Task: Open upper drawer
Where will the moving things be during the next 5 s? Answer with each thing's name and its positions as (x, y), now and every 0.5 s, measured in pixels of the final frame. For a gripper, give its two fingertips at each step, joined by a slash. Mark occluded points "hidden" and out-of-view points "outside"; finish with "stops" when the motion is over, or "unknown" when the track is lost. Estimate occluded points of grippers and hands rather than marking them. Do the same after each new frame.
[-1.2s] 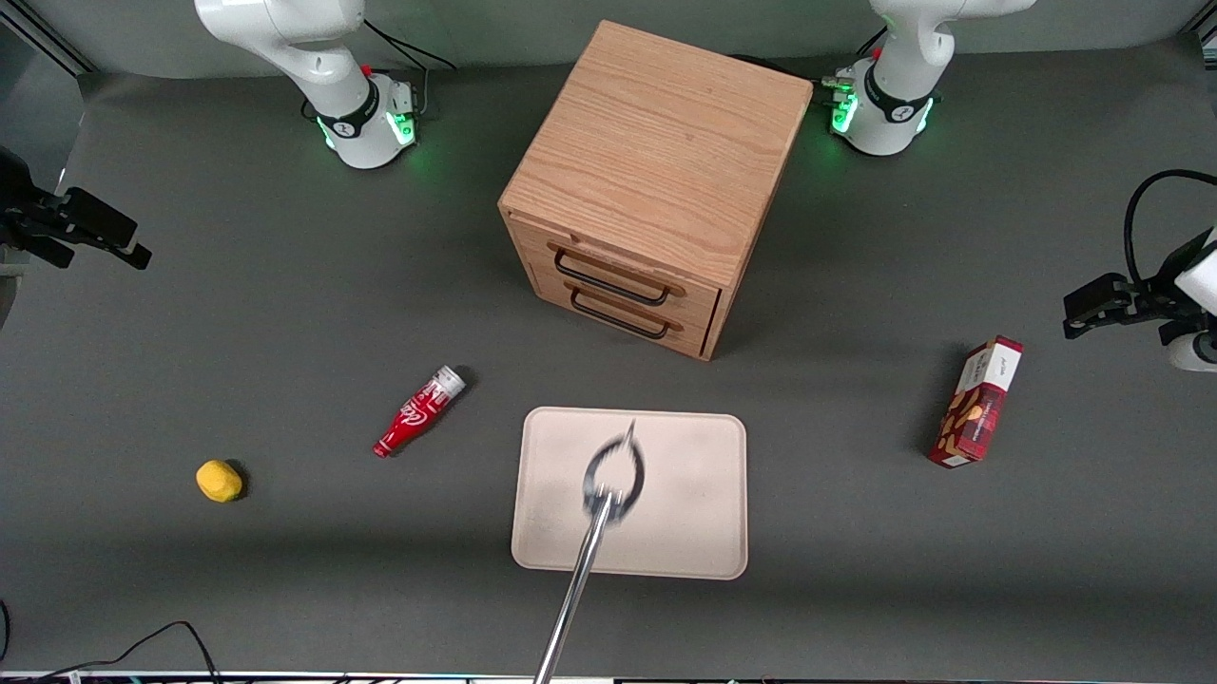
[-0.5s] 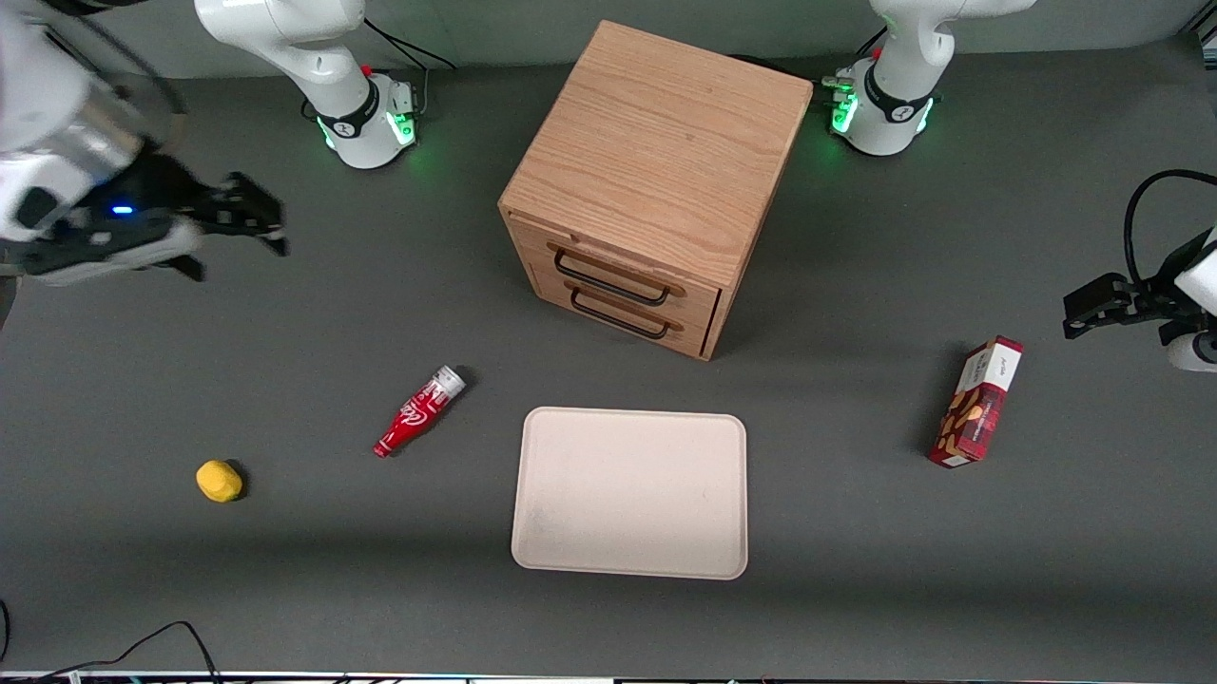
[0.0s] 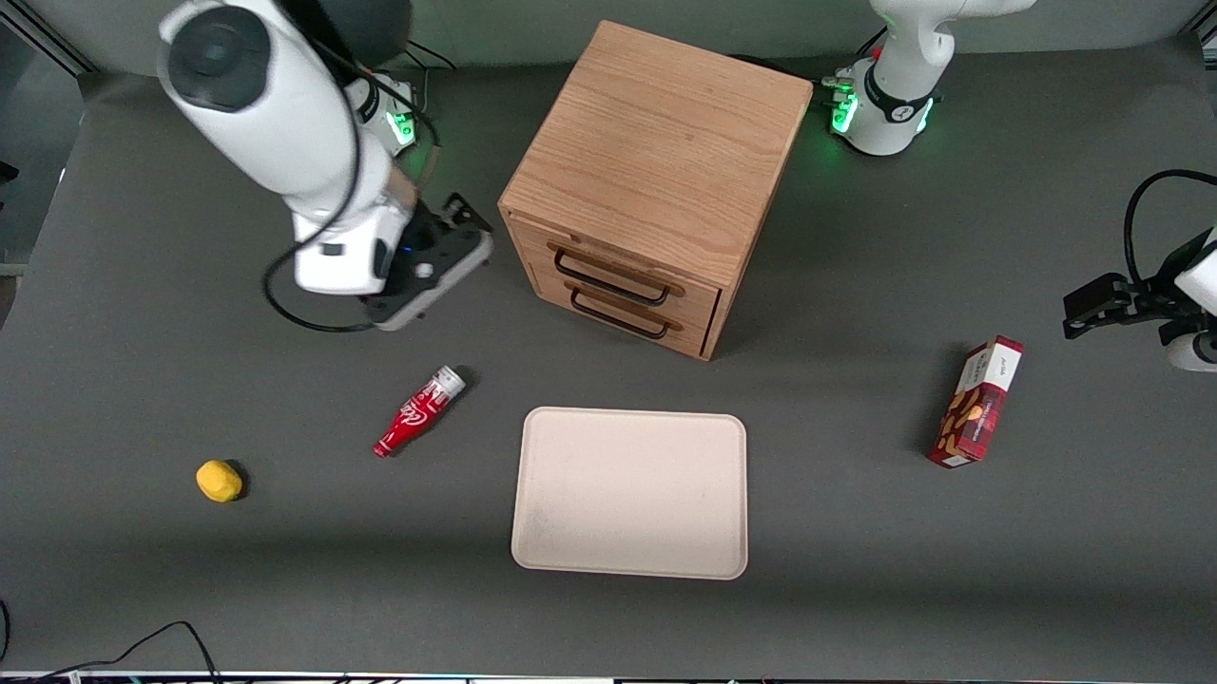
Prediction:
wooden upper drawer with black handle: (646, 200) (646, 200) (646, 200) (643, 207) (630, 238) (614, 274) (600, 302) (596, 312) stops
gripper: (423, 311)/(481, 262) (545, 333)/(582, 277) (581, 332)/(612, 278) (582, 340)/(610, 286) (563, 378)/(592, 325) (530, 417)/(563, 363) (506, 445)/(540, 389) (503, 451)/(543, 397) (398, 365)/(457, 318) (83, 312)/(174, 291) (37, 279)/(110, 277)

